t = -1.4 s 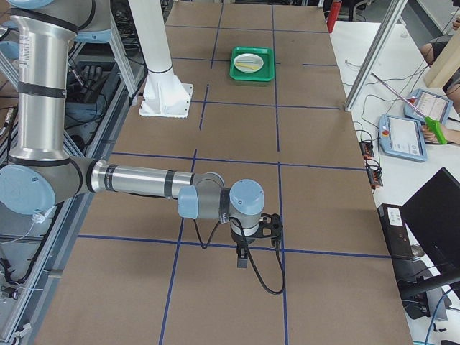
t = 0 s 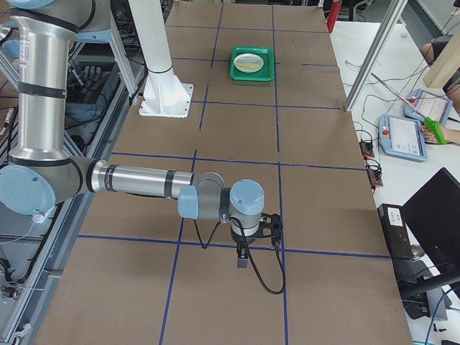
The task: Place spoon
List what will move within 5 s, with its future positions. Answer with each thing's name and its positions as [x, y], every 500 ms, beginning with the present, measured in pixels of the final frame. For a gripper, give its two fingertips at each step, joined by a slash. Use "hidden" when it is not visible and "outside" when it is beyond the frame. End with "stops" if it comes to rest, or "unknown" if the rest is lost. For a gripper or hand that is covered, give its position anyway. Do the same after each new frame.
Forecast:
yellow plastic spoon: [249, 66] [249, 66] [249, 66] [249, 66] [249, 66] [249, 66] [249, 66] [249, 64] [249, 63] [251, 60] [253, 57]
right gripper: outside outside outside [255, 60]/[255, 57] [251, 65]/[251, 62] [248, 68]/[248, 65] [247, 68]/[247, 66] [248, 66]/[248, 64] [248, 64]/[248, 63] [249, 62]/[249, 60] [251, 59]/[251, 57]

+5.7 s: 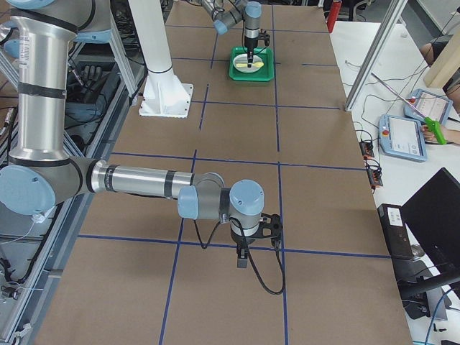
yellow plastic spoon: [251, 65] [249, 70] [249, 72] stops
right gripper: [249, 67]/[249, 65] [248, 72]/[248, 70] [249, 73]/[249, 71] [250, 72]/[250, 70] [251, 71]/[251, 69] [257, 55]/[257, 53] [267, 31]/[266, 29] [275, 12]/[274, 10] outside outside outside

